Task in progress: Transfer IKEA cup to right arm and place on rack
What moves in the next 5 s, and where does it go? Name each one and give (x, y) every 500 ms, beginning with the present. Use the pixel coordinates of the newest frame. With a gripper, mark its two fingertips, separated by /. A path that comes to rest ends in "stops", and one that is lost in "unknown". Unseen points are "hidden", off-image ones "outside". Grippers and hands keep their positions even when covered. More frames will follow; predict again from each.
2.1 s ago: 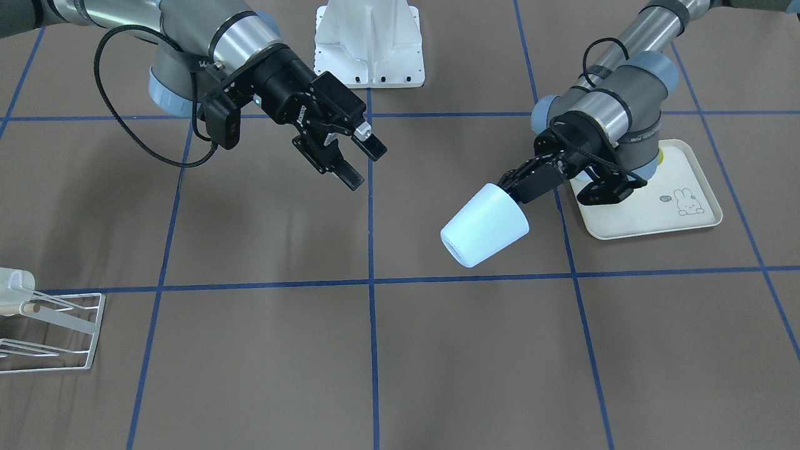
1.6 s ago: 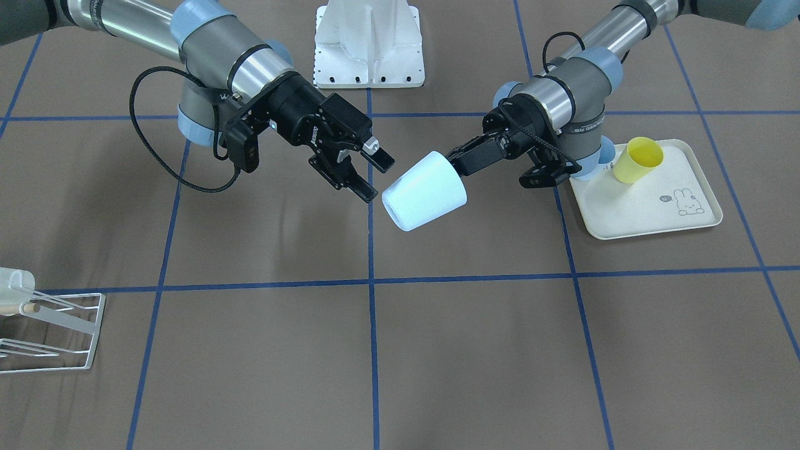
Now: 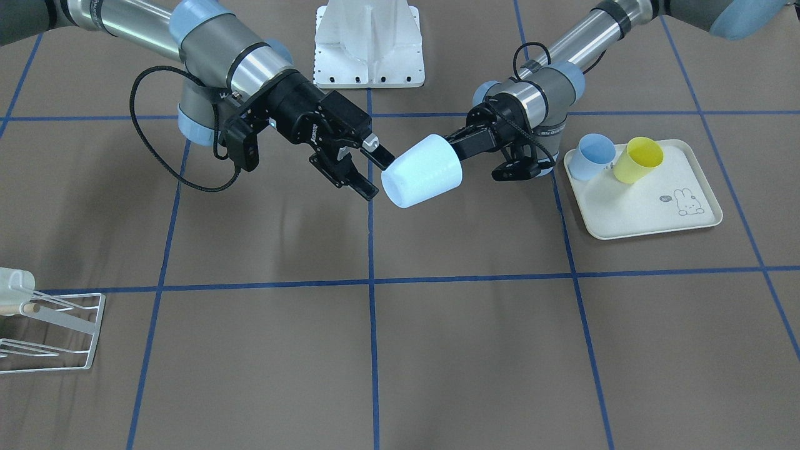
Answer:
pale blue cup: (421, 171) (411, 166) (400, 161) (392, 160) (384, 161) (383, 161) (379, 164) (365, 176) (347, 192) (276, 248) (171, 277)
robot's left gripper: (417, 169)/(418, 169) (407, 163)/(407, 163) (394, 158)/(395, 158) (384, 155)/(385, 155) (379, 157)/(379, 157) (379, 158)/(380, 158) (376, 157)/(387, 155) (376, 157)/(407, 152) (379, 161)/(410, 155) (383, 178)/(404, 162) (393, 198)/(404, 181)
robot's right gripper: (390, 166)/(375, 196) (391, 168)/(375, 197) (392, 169)/(376, 197) (392, 169)/(376, 197) (393, 168)/(377, 196) (393, 169)/(377, 196) (394, 178)/(383, 197) (391, 180)/(380, 200) (352, 213)/(342, 232) (280, 274)/(259, 285) (136, 314)/(100, 318)

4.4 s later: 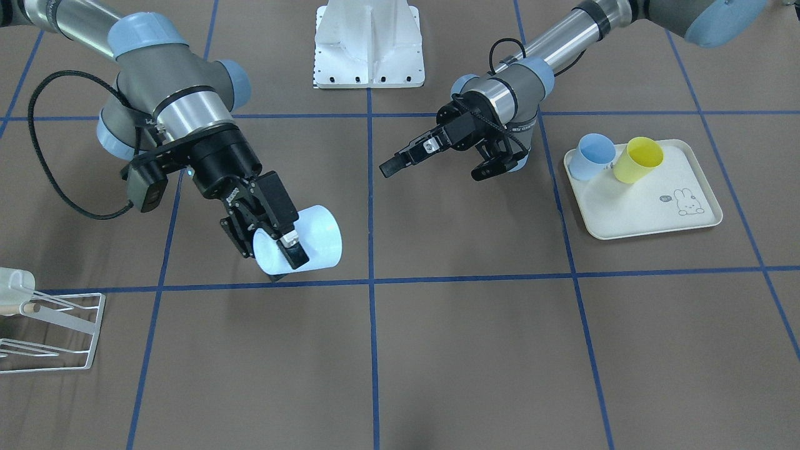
pale blue cup: (299, 241) (194, 271) (89, 300) (31, 316) hidden hidden hidden hidden hidden hidden hidden
robot's left gripper: (382, 172)/(407, 158) (389, 195)/(401, 179) (411, 199)/(414, 179) (424, 195)/(423, 173) stops
robot's right gripper: (304, 264)/(285, 277) (169, 305)/(136, 310) (38, 341)/outside outside outside outside outside outside outside outside outside

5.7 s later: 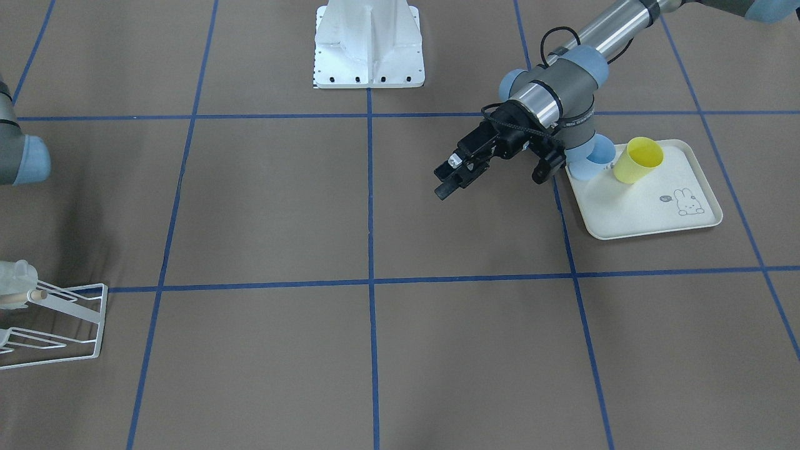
robot's left gripper: (440, 197)/(439, 179) (448, 197)/(448, 179) (452, 195)/(453, 178) (452, 195)/(453, 177) (451, 194)/(452, 176) (449, 192)/(451, 174) (446, 191)/(448, 173) (446, 191)/(448, 173) (446, 191)/(448, 173) (443, 180)/(443, 160) (488, 182)/(483, 160)

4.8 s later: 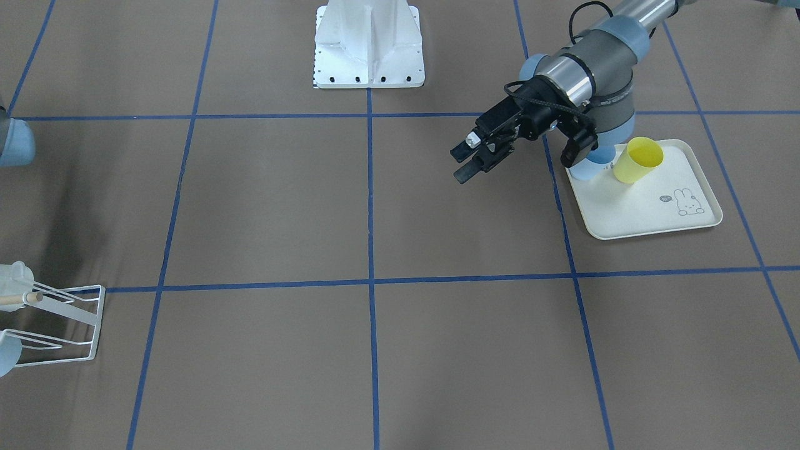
yellow cup: (639, 160) (639, 160) (639, 160) (639, 160) (639, 160) (639, 160) (639, 160) (639, 160) (655, 173) (674, 186) (635, 200)
robot's left gripper: (457, 180)/(454, 159) (563, 173)/(548, 148) (652, 148)/(621, 128) (687, 133)/(649, 119) (694, 138)/(656, 128) (676, 147)/(644, 139) (665, 152)/(639, 146) (657, 156)/(644, 153) (655, 157)/(654, 156) (697, 173)/(696, 172) (681, 206)/(680, 206)
robot's right gripper: outside outside outside (12, 237)/outside (32, 233)/outside (39, 231)/outside (40, 231)/outside (41, 230)/outside (44, 228)/(3, 244) (48, 226)/(8, 243) (64, 219)/(29, 238)

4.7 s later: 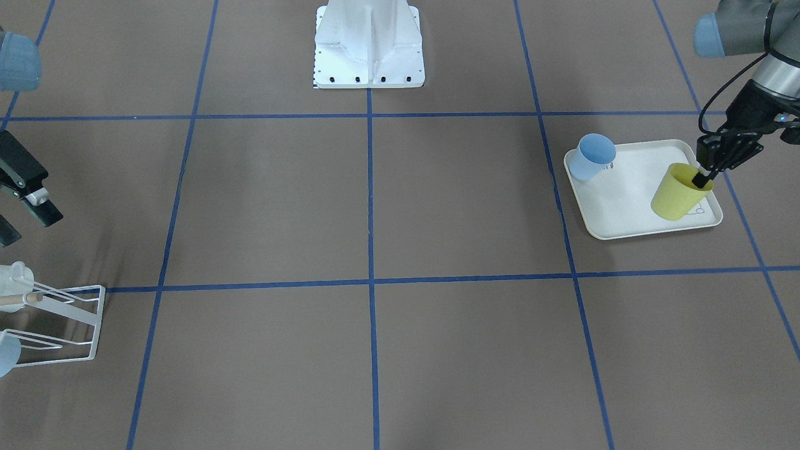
yellow cup: (680, 191) (610, 205) (540, 219) (487, 211) (439, 196) (408, 185) (394, 180) (381, 176) (364, 167) (345, 157) (334, 152)
robot's left gripper: (697, 186)/(697, 186) (664, 212)/(663, 212) (563, 213)/(563, 213) (476, 196)/(476, 196) (424, 189)/(425, 189) (424, 185)/(425, 184) (405, 184)/(406, 184) (379, 175)/(379, 175) (359, 164)/(360, 164) (343, 154)/(344, 154) (334, 149)/(335, 149)
robot's right gripper: (53, 223)/(14, 242) (77, 216)/(46, 235) (129, 210)/(109, 231) (171, 197)/(161, 224) (223, 178)/(221, 209) (289, 162)/(284, 196) (313, 146)/(310, 184) (320, 144)/(317, 181) (322, 145)/(318, 182) stops

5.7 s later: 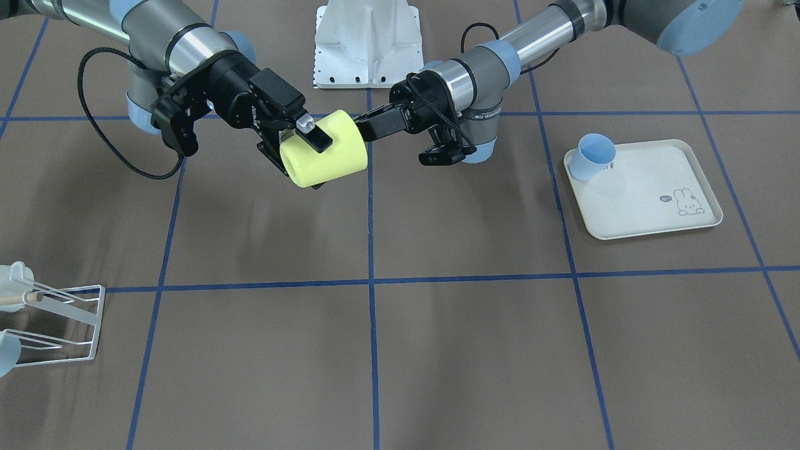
yellow cup: (324, 149) (331, 150) (322, 160) (274, 188) (194, 220) (91, 256) (35, 267) (10, 263) (12, 265) (17, 268) (20, 270)
robot's left gripper: (326, 148)/(326, 148) (328, 153)/(329, 153) (328, 154)/(346, 147) (333, 156)/(354, 144) (342, 169)/(360, 151) (363, 177)/(354, 146) (440, 164)/(420, 130) (466, 163)/(445, 129) stops
robot's right gripper: (328, 149)/(323, 184) (330, 154)/(326, 184) (331, 159)/(327, 185) (288, 179)/(287, 206) (178, 252)/(174, 272) (85, 288)/(58, 297) (9, 276)/outside outside outside (2, 286)/outside (17, 282)/outside

